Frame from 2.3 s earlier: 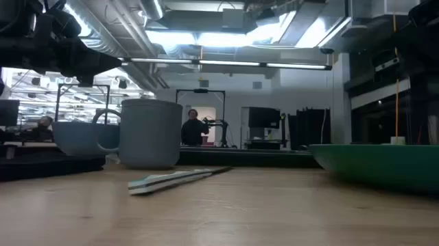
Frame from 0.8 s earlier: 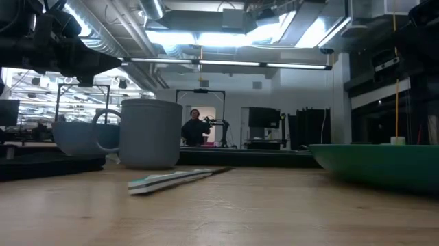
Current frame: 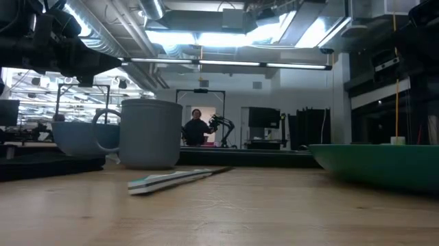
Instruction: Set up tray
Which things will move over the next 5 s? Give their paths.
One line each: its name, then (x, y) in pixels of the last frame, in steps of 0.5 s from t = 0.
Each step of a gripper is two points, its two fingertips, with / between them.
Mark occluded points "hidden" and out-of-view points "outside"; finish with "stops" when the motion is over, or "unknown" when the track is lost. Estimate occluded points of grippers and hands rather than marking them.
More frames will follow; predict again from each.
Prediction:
robot's left gripper: (120, 64)/(120, 64) (120, 64)/(120, 64) (120, 64)/(120, 64) (121, 64)/(121, 64) (122, 61)/(122, 61) (121, 60)/(121, 60) (131, 73)/(131, 73) (145, 64)/(145, 64) (143, 65)/(143, 65) (139, 73)/(138, 73) (130, 79)/(130, 79)
robot's right gripper: (399, 36)/(396, 37) (399, 36)/(396, 37) (399, 36)/(396, 37) (388, 41)/(386, 43) (359, 62)/(359, 62) (345, 71)/(345, 71) (331, 69)/(331, 69) (312, 62)/(312, 63) (290, 64)/(290, 64) (285, 65)/(285, 65) (285, 65)/(285, 65)

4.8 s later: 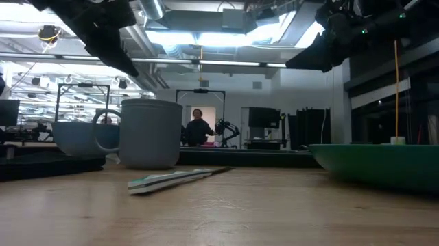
robot's left gripper: (136, 76)/(136, 76) (125, 68)/(125, 68) (111, 59)/(111, 59) (106, 66)/(106, 66) (111, 69)/(108, 65) (118, 76)/(112, 71) (112, 103)/(104, 101) (107, 119)/(97, 119) (115, 121)/(106, 119) stops

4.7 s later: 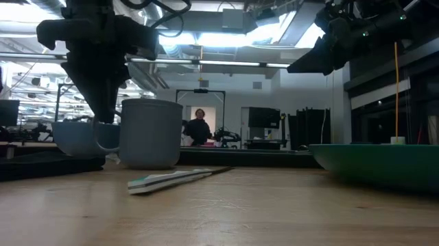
grey mug: (144, 134) (146, 133) (151, 117) (171, 62) (177, 81) (183, 100) (184, 112) (174, 130) (181, 133) (182, 133) (183, 137)
robot's left gripper: (111, 122)/(106, 121) (113, 121)/(111, 121) (112, 112)/(109, 112) (139, 62)/(137, 60) (157, 84)/(157, 83) (163, 96)/(162, 96) (164, 108)/(163, 108) (155, 125)/(155, 125) (163, 127)/(162, 127) (164, 127)/(163, 126) (166, 131)/(165, 131)
robot's right gripper: (287, 70)/(287, 70) (288, 72)/(288, 73) (288, 74)/(288, 74) (288, 73)/(288, 73) (286, 68)/(286, 69) (278, 79)/(278, 79) (272, 80)/(272, 80) (271, 80)/(271, 80) (271, 81)/(271, 81) (271, 79)/(271, 79) (269, 74)/(269, 74)

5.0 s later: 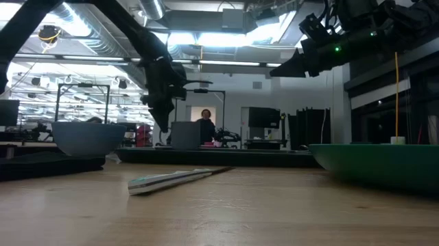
robot's left gripper: (166, 131)/(165, 131) (164, 132)/(164, 132) (167, 132)/(166, 132) (171, 132)/(170, 132) (171, 126)/(168, 127) (172, 99)/(170, 100) (177, 66)/(177, 66) (178, 69)/(178, 69) (175, 55)/(175, 55) (173, 36)/(173, 36) (173, 26)/(173, 26)
robot's right gripper: (269, 74)/(269, 74) (268, 71)/(269, 71) (268, 71)/(269, 71) (269, 71)/(269, 71) (269, 71)/(269, 72) (269, 72)/(269, 72) (269, 72)/(269, 72) (270, 77)/(270, 77) (270, 76)/(270, 76) (287, 68)/(287, 68) (342, 56)/(342, 56)

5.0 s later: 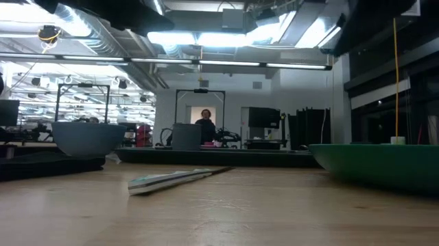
green plate: (398, 166) (398, 166) (398, 166) (398, 166) (398, 166) (398, 166) (399, 166) (408, 165) (406, 148) (390, 74) (357, 44)
robot's right gripper: (342, 56)/(342, 56) outside outside outside outside outside outside outside outside outside (420, 23)/(418, 23)

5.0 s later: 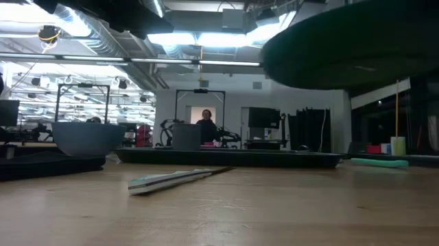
green plate: (357, 44) (270, 66) (243, 84) (216, 103) (189, 121) (187, 128) (186, 135) (184, 143) (182, 147) stops
robot's left gripper: (172, 29)/(172, 29) (173, 25)/(173, 25) (161, 18)/(161, 18) (155, 12)/(155, 11) (155, 13)/(155, 12) (156, 12)/(155, 12) (156, 12)/(155, 12) (156, 12)/(155, 12) (154, 10)/(153, 9) (158, 13)/(157, 13) (166, 26)/(166, 26)
robot's right gripper: (420, 23)/(418, 23) (304, 50)/(303, 50) (248, 71)/(248, 72) (224, 106)/(224, 106) (209, 112)/(208, 112) (207, 130)/(206, 129) (207, 130)/(206, 129) (204, 128)/(202, 127) (208, 117)/(206, 116) (244, 63)/(244, 63) (273, 67)/(273, 67)

